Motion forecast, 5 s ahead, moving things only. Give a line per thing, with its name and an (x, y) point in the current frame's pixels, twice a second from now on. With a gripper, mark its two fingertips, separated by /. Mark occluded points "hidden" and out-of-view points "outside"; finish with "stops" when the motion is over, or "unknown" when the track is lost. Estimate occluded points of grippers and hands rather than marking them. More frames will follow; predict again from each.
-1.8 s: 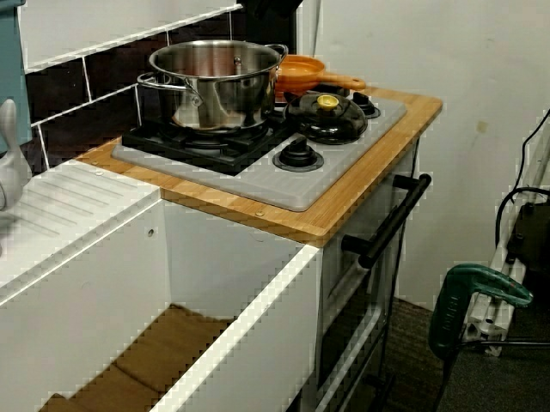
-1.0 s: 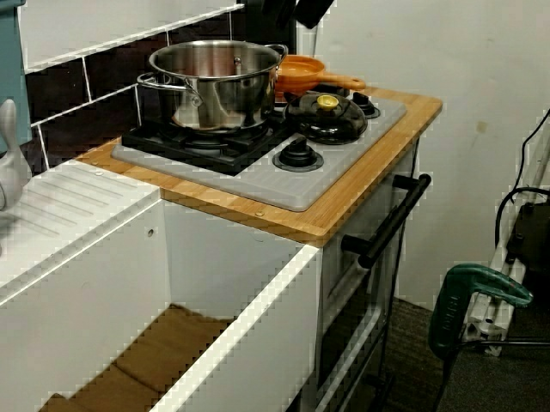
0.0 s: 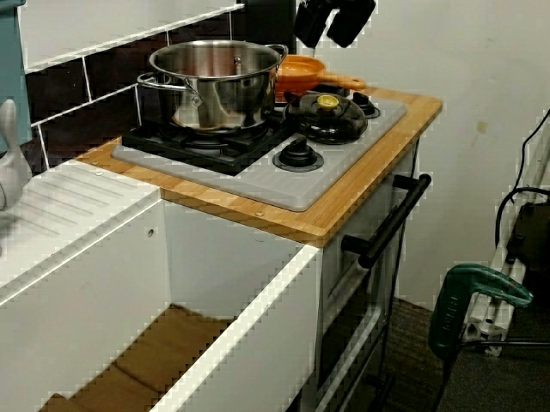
black robot gripper: (308, 45)/(341, 45) (312, 64)/(348, 61) (310, 80)/(346, 75) (302, 91)/(337, 84) (310, 93)/(346, 86) (319, 95)/(355, 88) (317, 100)/(353, 93) (321, 104)/(346, 99) (323, 106)/(342, 103) stops

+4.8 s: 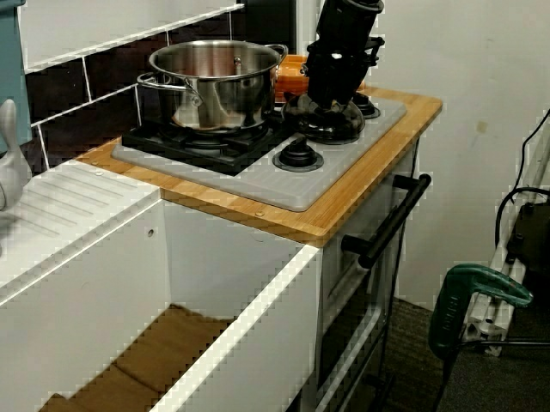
glass lid with yellow knob: (324, 118) (325, 118) (325, 118) (327, 118) (328, 118) (329, 118) (329, 118) (328, 118) (327, 118) (326, 115) (330, 103)
black robot gripper: (322, 106)/(342, 103) (315, 105)/(341, 100) (307, 104)/(339, 97) (307, 104)/(342, 97) (312, 105)/(347, 98) (314, 106)/(349, 99) (307, 109)/(342, 101) (306, 110)/(339, 103) (310, 110)/(338, 103) (314, 107)/(338, 101) (319, 95)/(342, 89)

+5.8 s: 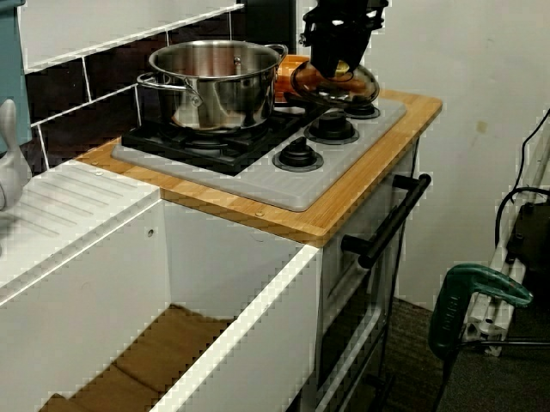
glass lid with yellow knob: (335, 83) (359, 57) (382, 31) (354, 31) (325, 30) (307, 38) (296, 52) (290, 53) stops
black robot gripper: (327, 76)/(350, 70) (351, 48)/(375, 44) (375, 21)/(400, 18) (346, 21)/(371, 18) (318, 21)/(342, 19) (299, 30)/(321, 28) (287, 45)/(307, 43) (281, 45)/(301, 44) stops

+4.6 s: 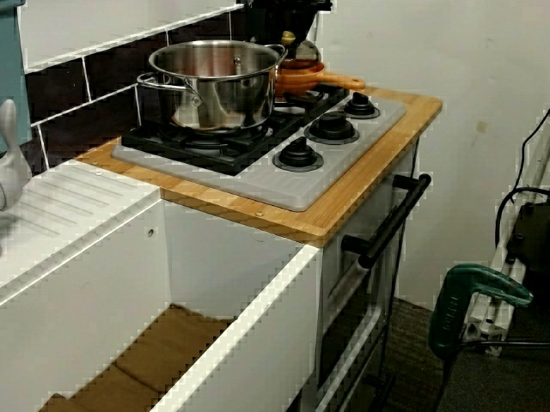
black robot gripper: (276, 45)/(296, 44) (279, 48)/(299, 47) (282, 52)/(302, 51) (283, 46)/(304, 45) (284, 42)/(304, 40) (282, 39)/(302, 38) (280, 42)/(300, 40) (278, 45)/(298, 43) (279, 47)/(299, 46) (279, 49)/(300, 48) (271, 50)/(308, 49)

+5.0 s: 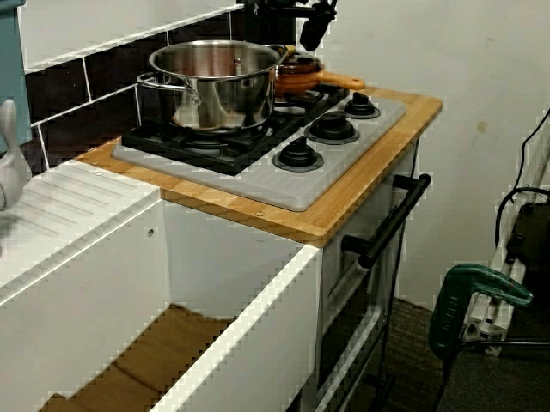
black robot gripper: (271, 50)/(308, 49) (272, 51)/(311, 51) (271, 43)/(310, 43) (265, 21)/(304, 19) (255, 8)/(291, 6) (239, 9)/(269, 9) (223, 10)/(247, 12) (213, 18)/(229, 26) (209, 27)/(222, 36) (212, 32)/(225, 42) (217, 36)/(232, 45)

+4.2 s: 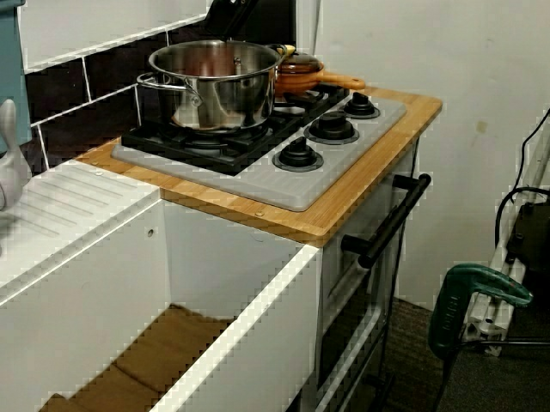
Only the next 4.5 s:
black robot gripper: (209, 30)/(221, 39) (214, 34)/(228, 43) (220, 38)/(234, 47) (225, 41)/(241, 51) (218, 45)/(234, 57) (209, 51)/(225, 64) (208, 59)/(222, 72) (206, 67)/(219, 80) (205, 75)/(216, 87) (203, 82)/(213, 94)

